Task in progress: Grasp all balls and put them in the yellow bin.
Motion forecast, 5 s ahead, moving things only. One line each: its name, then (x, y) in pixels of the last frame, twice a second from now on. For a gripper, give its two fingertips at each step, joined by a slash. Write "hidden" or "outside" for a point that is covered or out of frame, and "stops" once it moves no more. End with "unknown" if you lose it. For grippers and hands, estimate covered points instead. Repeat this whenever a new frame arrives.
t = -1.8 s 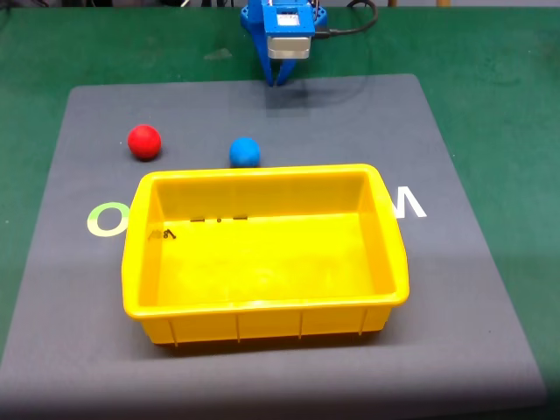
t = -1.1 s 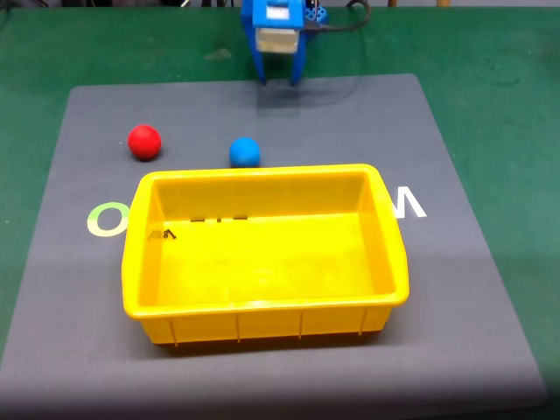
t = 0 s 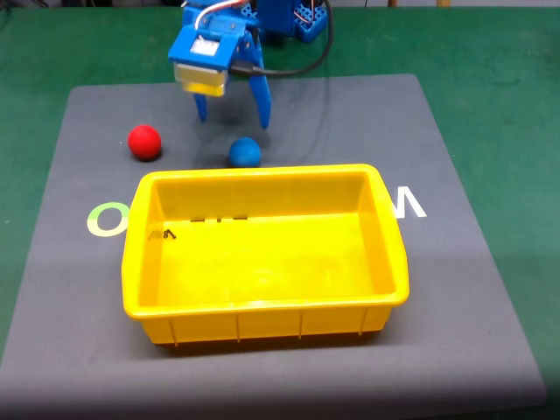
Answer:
blue ball: (245, 153) (245, 153) (245, 153) (241, 154) (237, 126) (253, 148) (269, 228) (288, 260) (277, 274) (262, 290) (259, 293)
blue gripper: (203, 121)/(264, 128) (213, 144)/(268, 149) (221, 164)/(271, 167) (224, 166)/(260, 169) (221, 142)/(253, 145) (234, 166)/(271, 170) (243, 212)/(304, 214) (243, 194)/(326, 193) (180, 110)/(260, 118) (134, 72)/(203, 88) (121, 95)/(182, 115)

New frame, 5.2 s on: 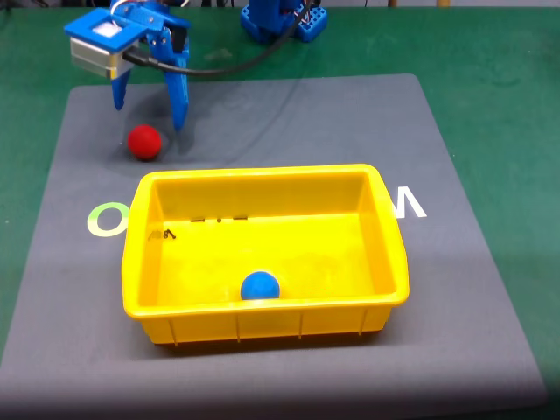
red ball: (144, 142) (144, 142) (144, 142) (137, 140) (122, 101) (179, 103) (275, 186) (298, 260) (303, 294) stops
blue gripper: (118, 109)/(178, 130) (125, 132)/(178, 152) (124, 145)/(178, 162) (123, 149)/(150, 159) (105, 113)/(134, 124) (161, 119)/(195, 126) (247, 176)/(305, 174) (268, 151)/(343, 145) (311, 49)/(347, 48) (286, 89)/(293, 88) (283, 88)/(291, 87)

